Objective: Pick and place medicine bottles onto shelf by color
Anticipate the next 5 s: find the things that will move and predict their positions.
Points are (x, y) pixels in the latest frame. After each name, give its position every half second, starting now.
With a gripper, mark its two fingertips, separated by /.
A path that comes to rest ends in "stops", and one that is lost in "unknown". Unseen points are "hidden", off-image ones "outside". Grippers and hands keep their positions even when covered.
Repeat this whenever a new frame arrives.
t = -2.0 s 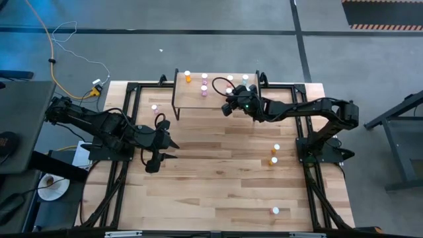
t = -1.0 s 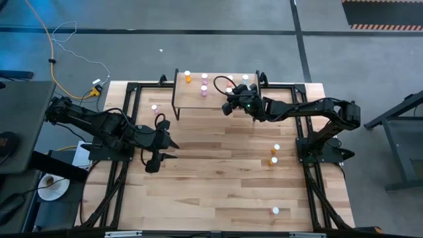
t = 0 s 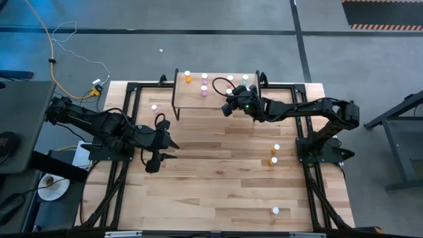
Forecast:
robot's left gripper: (179, 149)/(177, 157) (179, 149)/(177, 157) (179, 149)/(177, 157) (179, 149)/(177, 157) (179, 149)/(177, 157) (179, 149)/(177, 157) (179, 149)/(177, 157) (177, 145)/(176, 153) (167, 128)/(167, 136) (157, 117)/(158, 125) (149, 113)/(152, 120)
robot's right gripper: (226, 94)/(230, 91) (226, 94)/(230, 91) (225, 95)/(230, 91) (225, 94)/(231, 90) (225, 93)/(230, 89) (226, 90)/(231, 86) (226, 90)/(232, 86) (231, 102)/(236, 96) (232, 112)/(236, 106) (233, 116)/(237, 110) (235, 116)/(239, 109)

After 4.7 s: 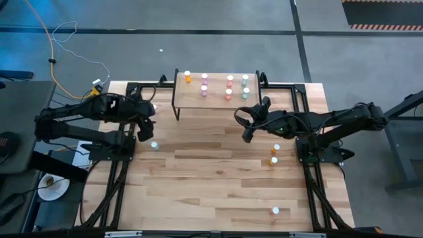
robot's left gripper: (153, 115)/(155, 122) (148, 110)/(152, 116) (151, 124)/(154, 130) (153, 130)/(155, 137) (163, 137)/(164, 144) (168, 141)/(168, 147) (173, 141)/(173, 148) stops
robot's right gripper: (235, 115)/(239, 109) (236, 116)/(239, 109) (235, 117)/(239, 110) (239, 130)/(242, 124) (252, 146)/(255, 141) (262, 152)/(267, 147) (269, 157)/(274, 152) (275, 163)/(279, 158) (275, 169)/(281, 164) (274, 168)/(280, 164) (272, 165)/(277, 161)

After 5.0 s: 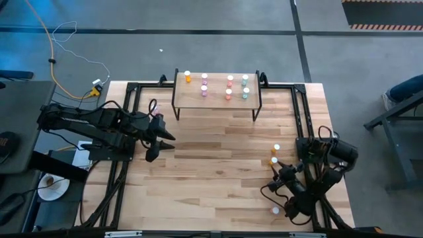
orange medicine bottle: (273, 161) (272, 162) (272, 162) (270, 161) (266, 160) (259, 159) (251, 152) (242, 145) (227, 141) (211, 138) (204, 135)
robot's left gripper: (175, 140)/(174, 147) (175, 140)/(174, 148) (175, 140)/(174, 148) (175, 140)/(174, 147) (178, 142)/(177, 150) (179, 137)/(179, 147) (181, 129)/(184, 139) (182, 130)/(186, 140) (185, 133)/(188, 144) (188, 131)/(191, 142) (191, 132)/(193, 144)
robot's right gripper: (272, 165)/(277, 161) (270, 160)/(276, 157) (271, 159)/(274, 158) (268, 161)/(270, 159) (263, 158)/(266, 156) (255, 157)/(258, 154) (247, 149)/(250, 147) (240, 142)/(244, 140) (225, 140)/(227, 136) (205, 139)/(207, 135) (201, 136)/(202, 132)

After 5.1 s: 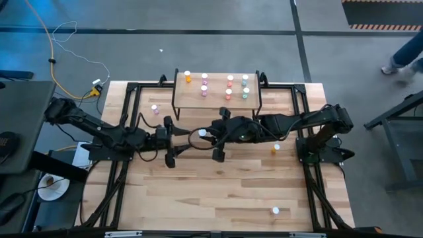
orange medicine bottle: (203, 135) (202, 132) (202, 133) (202, 133) (202, 133) (202, 133) (202, 132) (201, 130) (198, 124) (193, 116) (191, 112)
robot's left gripper: (193, 133)/(194, 144) (195, 133)/(194, 144) (200, 131)/(200, 142) (205, 128)/(205, 140) (205, 130)/(205, 138) (205, 131)/(205, 136) (205, 131)/(205, 136) (204, 129)/(205, 134) (202, 123)/(203, 128) (194, 113)/(196, 117) (194, 111)/(196, 115)
robot's right gripper: (201, 136)/(201, 132) (199, 134)/(200, 129) (199, 135)/(200, 130) (199, 135)/(200, 131) (200, 135)/(200, 131) (200, 135)/(200, 131) (199, 135)/(200, 130) (201, 134)/(203, 125) (206, 128)/(208, 119) (211, 126)/(213, 116) (213, 126)/(216, 116)

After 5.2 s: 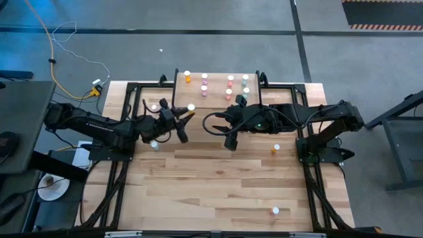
orange medicine bottle: (191, 110) (186, 104) (183, 99) (184, 98) (187, 98) (188, 99) (185, 100) stops
robot's left gripper: (192, 109)/(195, 113) (187, 103)/(190, 107) (182, 96)/(185, 98) (185, 96)/(187, 98) (189, 98)/(191, 100) (188, 96)/(191, 99) (185, 99)/(188, 102) (183, 97)/(186, 99) stops

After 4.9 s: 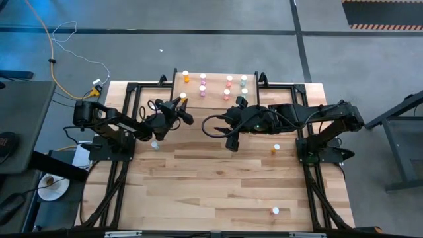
robot's left gripper: (182, 95)/(187, 98) (181, 96)/(186, 98) (183, 97)/(188, 100) (182, 97)/(187, 100) (182, 95)/(187, 98) (183, 95)/(189, 99) (180, 93)/(188, 98) (179, 90)/(188, 94) (174, 87)/(183, 91) (183, 105)/(189, 114) (186, 113)/(189, 122)

